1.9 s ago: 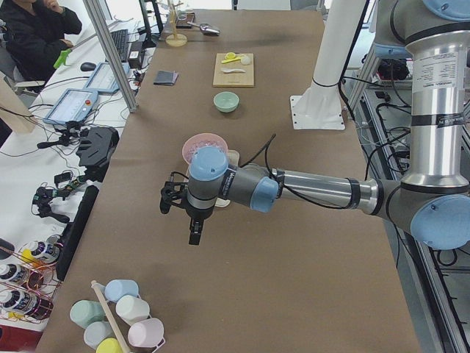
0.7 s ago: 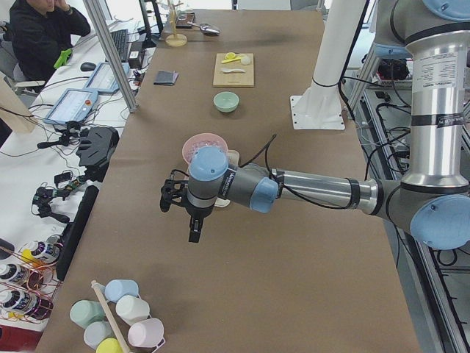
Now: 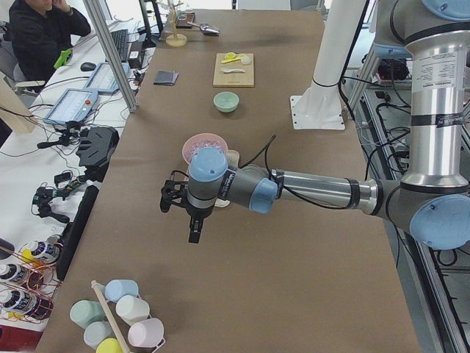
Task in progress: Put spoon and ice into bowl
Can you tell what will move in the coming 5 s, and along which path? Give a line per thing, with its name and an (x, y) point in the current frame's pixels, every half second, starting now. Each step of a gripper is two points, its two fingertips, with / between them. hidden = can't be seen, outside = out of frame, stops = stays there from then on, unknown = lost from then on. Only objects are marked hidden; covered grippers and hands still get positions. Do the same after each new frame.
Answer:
robot's left gripper: (193, 238)/(198, 213) (193, 240)/(197, 214) (192, 238)/(197, 212) (192, 234)/(197, 209) (188, 221)/(196, 198) (184, 175)/(196, 156) (192, 145)/(204, 130) (191, 150)/(201, 136) (194, 155)/(202, 143) (193, 154)/(199, 146) (191, 156)/(197, 147)
robot's right gripper: (235, 9)/(235, 3) (236, 9)/(236, 4) (236, 9)/(236, 4) (235, 9)/(235, 4) (235, 9)/(235, 4) (233, 8)/(233, 3) (233, 8)/(232, 4) (230, 8)/(230, 4) (227, 11)/(227, 7) (227, 15)/(226, 11) (227, 19)/(226, 14)

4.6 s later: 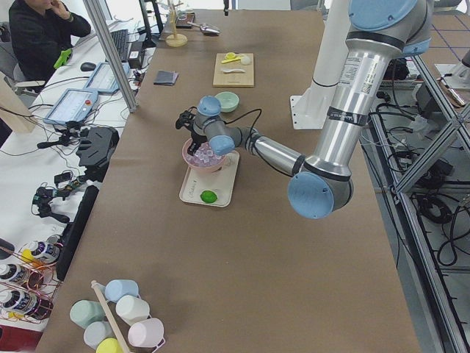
clear ice cube: (198, 156) (198, 156) (198, 156) (198, 156) (198, 156) (196, 145) (194, 134) (200, 118) (207, 104) (210, 104) (212, 104)
robot's left gripper: (192, 154)/(198, 146) (191, 156)/(198, 147) (197, 157)/(202, 148) (198, 159)/(203, 151) (200, 156)/(202, 152) (196, 147)/(199, 143) (195, 137)/(197, 133) (197, 110)/(199, 106) (206, 102)/(207, 97) (210, 101)/(211, 96) (211, 101)/(212, 97)
robot's right gripper: (227, 16)/(226, 12) (226, 19)/(225, 15) (226, 20)/(225, 16) (225, 20)/(224, 16) (225, 21)/(224, 16) (223, 25)/(223, 21) (224, 36)/(225, 31) (229, 54)/(230, 48) (233, 67)/(234, 60) (235, 72)/(235, 66) (235, 74)/(235, 70)

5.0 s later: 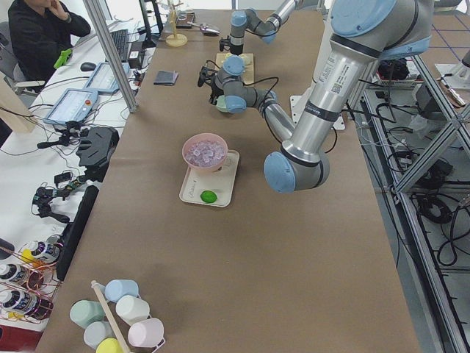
white spoon: hidden hidden (233, 71) (233, 71) (233, 71) hidden hidden (234, 91) (232, 97) (232, 102) (232, 103)
clear ice cube: (212, 104) (214, 103) (224, 98) (226, 100) (225, 104) (225, 104) hidden hidden hidden hidden (225, 104)
robot's left gripper: (211, 101)/(212, 97) (211, 101)/(212, 97) (223, 96)/(224, 91) (223, 93)/(224, 89) (222, 96)/(223, 88) (217, 94)/(222, 79) (194, 106)/(203, 91) (172, 133)/(185, 117) (168, 141)/(181, 124) (168, 144)/(180, 127) (169, 150)/(182, 134)
robot's right gripper: (235, 74)/(235, 70) (233, 71)/(233, 69) (228, 64)/(229, 63) (226, 64)/(226, 62) (228, 65)/(228, 64) (230, 69)/(230, 67) (235, 80)/(235, 79) (233, 94)/(233, 92) (231, 100)/(232, 98) (230, 94)/(232, 86) (228, 68)/(227, 59)

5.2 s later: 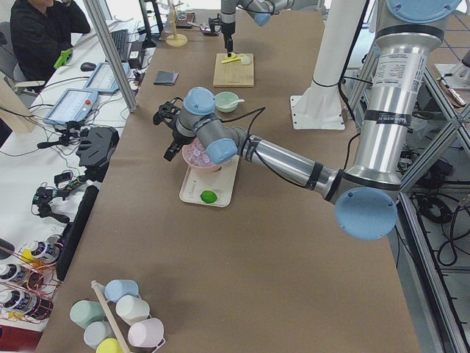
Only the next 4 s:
robot's left gripper: (170, 157)/(183, 141) (172, 186)/(184, 168) (176, 227)/(187, 206) (186, 253)/(196, 229) (194, 259)/(202, 234) (206, 251)/(212, 226) (214, 249)/(218, 224) stops
robot's right gripper: (229, 58)/(227, 50) (226, 41)/(225, 32) (223, 23)/(221, 15) (230, 9)/(228, 2) (233, 8)/(231, 1) stops

